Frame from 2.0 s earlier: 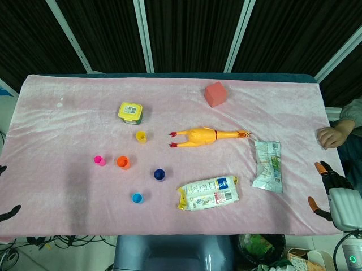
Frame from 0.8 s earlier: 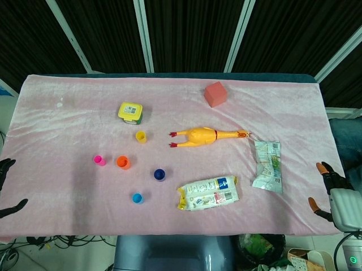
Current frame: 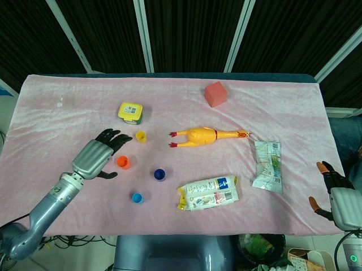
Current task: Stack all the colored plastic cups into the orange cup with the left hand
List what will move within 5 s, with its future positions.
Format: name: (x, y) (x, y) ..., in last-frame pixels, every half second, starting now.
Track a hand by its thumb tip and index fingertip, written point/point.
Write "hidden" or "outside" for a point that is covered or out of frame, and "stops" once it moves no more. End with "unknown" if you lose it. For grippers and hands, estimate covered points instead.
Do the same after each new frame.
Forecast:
dark blue plastic cup: (159, 175) (159, 175) (159, 175) (159, 174) (157, 172) (135, 160) (120, 159) (120, 161) stops
left robot hand: (117, 173)/(132, 138) (142, 182)/(161, 151) (151, 183)/(169, 158) (155, 182)/(169, 165) (155, 177)/(163, 166) (133, 166)/(139, 155) (119, 165)/(124, 154) (119, 167)/(124, 155) (117, 163)/(127, 136) (127, 147)/(137, 121) (134, 145)/(143, 123)

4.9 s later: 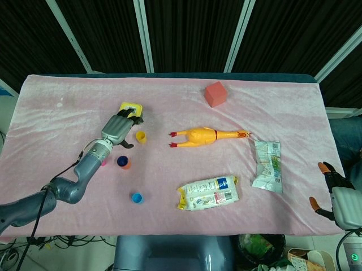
yellow plastic cup: (141, 137) (141, 137) (141, 137) (137, 135) (121, 138) (117, 149) (118, 158) (122, 160) hidden (123, 161) (123, 161)
left robot hand: (133, 146)/(143, 121) (139, 145)/(145, 128) (139, 142)/(144, 131) (136, 140)/(140, 130) (121, 144)/(125, 133) (115, 155)/(119, 144) (117, 163)/(120, 152) (116, 170)/(125, 152) (119, 179)/(133, 157) (127, 198)/(144, 177) (129, 204)/(147, 185)

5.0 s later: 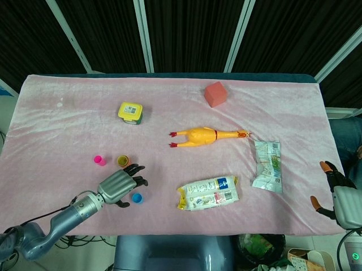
light blue plastic cup: (137, 198) (137, 198) (137, 197) (132, 177) (124, 164) (121, 160) stops
pink plastic cup: (100, 160) (100, 160) (100, 160) (100, 160) hidden hidden (100, 160) (100, 160) (100, 160) (98, 160) (107, 153)
left robot hand: (129, 204)/(147, 185) (132, 204)/(144, 191) (135, 202)/(142, 193) (130, 182)/(136, 172) (122, 169)/(126, 159) (118, 165)/(122, 155) (113, 172)/(125, 143) (98, 173)/(106, 153) (97, 169)/(102, 156) (96, 165)/(99, 155) (105, 159)/(108, 149)

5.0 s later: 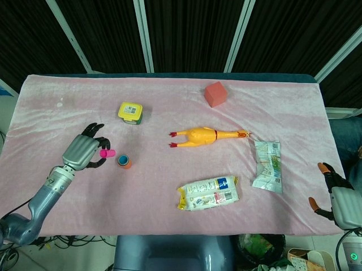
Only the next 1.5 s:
pink plastic cup: (107, 153) (118, 156) (121, 159) (123, 160)
left robot hand: (105, 159)/(108, 149) (115, 161)/(119, 152) (115, 168)/(125, 145) (105, 169)/(117, 136)

